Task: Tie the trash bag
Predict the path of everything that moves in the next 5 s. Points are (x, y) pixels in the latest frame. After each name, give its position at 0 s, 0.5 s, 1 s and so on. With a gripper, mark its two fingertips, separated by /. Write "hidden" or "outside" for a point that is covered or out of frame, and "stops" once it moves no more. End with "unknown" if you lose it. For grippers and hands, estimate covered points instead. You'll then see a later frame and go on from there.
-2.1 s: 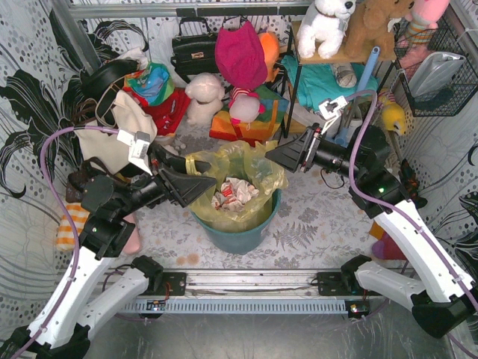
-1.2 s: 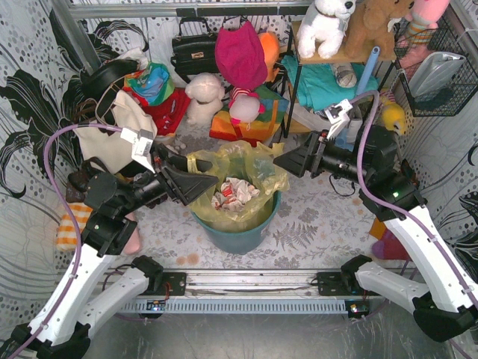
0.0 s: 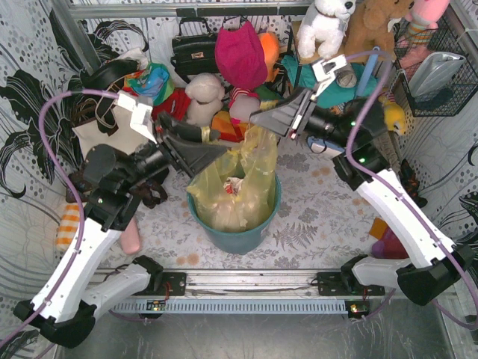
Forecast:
yellow trash bag: (237, 181) (241, 176) (240, 156) (235, 147) (233, 148) (235, 152) (237, 156) (238, 158) (242, 157) (241, 153) (238, 154)
teal trash bin: (235, 207) (238, 204) (239, 192) (234, 182) (231, 179) (232, 181) (234, 184) (236, 185) stops
robot's left gripper: (218, 131)/(225, 146) (207, 97)/(215, 118) (198, 69)/(208, 87) (212, 95)/(222, 106) (207, 68)/(212, 75) (208, 96)/(219, 106) (212, 112)/(224, 128) (226, 120)/(231, 128) (223, 98)/(223, 98) (218, 83)/(218, 83) (207, 95)/(207, 95)
robot's right gripper: (251, 116)/(252, 113) (274, 92)/(276, 85) (267, 61)/(268, 57) (265, 85)/(266, 82) (261, 47)/(261, 47) (265, 84)/(266, 83) (256, 97)/(262, 91) (248, 104)/(248, 103) (266, 79)/(266, 79) (265, 75)/(265, 75) (275, 85)/(275, 85)

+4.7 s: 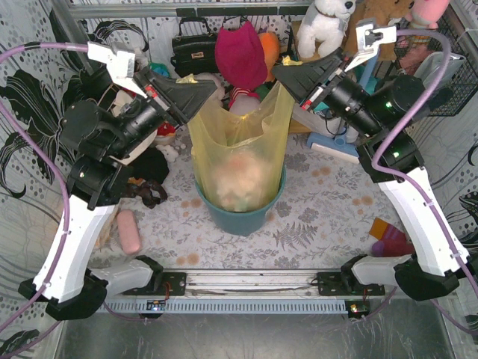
yellow trash bag: (240, 151) (238, 156) (238, 153) (238, 149) (235, 154) (231, 156) (228, 160) (230, 162) (231, 162) (235, 161) (237, 160)
robot's left gripper: (210, 81)/(210, 81) (191, 98)/(191, 98) (162, 105)/(162, 105) (192, 74)/(195, 76) (170, 102)/(189, 108) (158, 122)/(177, 129) (170, 135)/(193, 139) (165, 147)/(193, 152) (184, 172)/(204, 183) (209, 148)/(220, 157) (250, 140)/(253, 158)
robot's right gripper: (275, 67)/(275, 67) (285, 88)/(285, 88) (315, 95)/(315, 95) (284, 60)/(284, 60) (276, 93)/(288, 85) (291, 98)/(308, 85) (290, 99)/(307, 86) (289, 98)/(306, 85) (289, 99)/(306, 86) (285, 106)/(304, 90) (279, 106)/(294, 91)

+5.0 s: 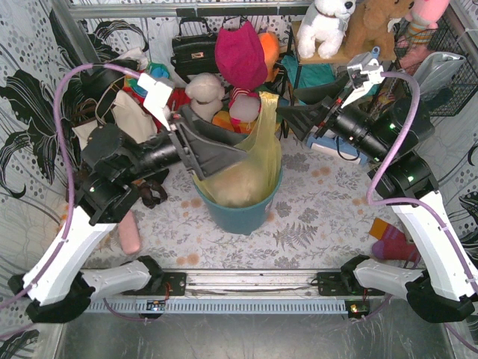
robot's left gripper: (242, 137)/(246, 153) (284, 161)/(292, 192) (275, 145)/(297, 176) (261, 128)/(289, 157) (260, 125)/(286, 151) (257, 117)/(282, 141) (258, 98)/(272, 115) (266, 93)/(276, 107) (270, 95)/(278, 107) (272, 96)/(278, 104) (278, 102)/(278, 102)
robot's right gripper: (279, 106)/(294, 91) (282, 103)/(295, 85) (273, 94)/(283, 80) (270, 96)/(277, 84) (271, 94)/(274, 88) (272, 93)/(272, 93) (273, 97)/(273, 97) stops

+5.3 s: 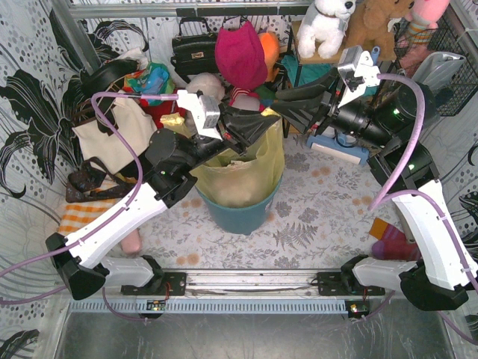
yellow trash bag: (233, 162) (229, 167) (227, 171) (227, 171) (227, 171) (227, 171) (230, 167) (236, 165) (238, 166) stops
robot's left gripper: (277, 111)/(277, 111) (277, 137)/(277, 137) (273, 153)/(273, 153) (273, 157)/(273, 157) (273, 157)/(273, 157) (273, 158)/(273, 158) (272, 151)/(272, 151) (268, 137)/(268, 137) (259, 134)/(259, 134) (242, 129)/(242, 129) (226, 119)/(226, 119)
robot's right gripper: (273, 103)/(276, 94) (252, 91)/(258, 71) (202, 106)/(203, 84) (178, 119)/(178, 103) (173, 123)/(172, 113) (169, 120)/(169, 120) (180, 107)/(180, 107) (209, 95)/(209, 95) (238, 104)/(238, 104) (253, 119)/(253, 119) (251, 130)/(251, 130)

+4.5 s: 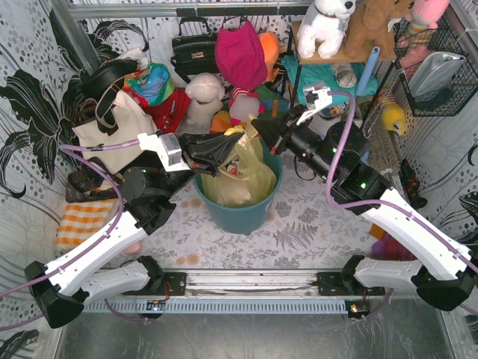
robot's left gripper: (241, 128)/(241, 128) (226, 119)/(226, 119) (228, 118)/(228, 118) (229, 118)/(229, 118) (230, 119)/(230, 119) (229, 118)/(229, 118) (229, 118)/(229, 118) (228, 119)/(228, 119) (212, 114)/(231, 130) (173, 113)/(200, 118) (135, 124)/(161, 122)
robot's right gripper: (254, 120)/(254, 120) (250, 132)/(250, 132) (240, 147)/(240, 147) (228, 164)/(228, 164) (223, 164)/(223, 164) (222, 150)/(222, 150) (226, 143)/(226, 143) (230, 135)/(230, 135) (231, 130)/(231, 130) stops

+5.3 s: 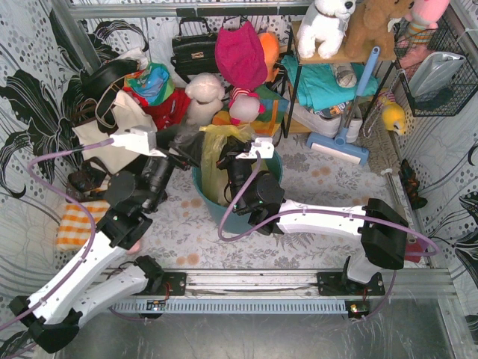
yellow trash bag: (232, 165) (231, 165) (231, 165) (232, 165) (232, 166) (233, 169) (234, 170) stops
robot's left gripper: (178, 125)/(202, 131) (180, 126)/(196, 135) (202, 130)/(209, 142) (215, 142)/(215, 143) (220, 157)/(220, 157) (224, 161)/(224, 161) (226, 160)/(227, 168) (209, 151)/(215, 162) (190, 138)/(202, 150) (217, 154)/(219, 157) (226, 159)/(226, 160)
robot's right gripper: (226, 130)/(226, 130) (225, 130)/(225, 130) (224, 130)/(224, 130) (222, 130)/(222, 130) (221, 128)/(221, 128) (212, 135)/(212, 135) (208, 144)/(208, 144) (209, 147)/(209, 147) (210, 147)/(210, 147) (212, 144)/(212, 144) (214, 141)/(214, 141)

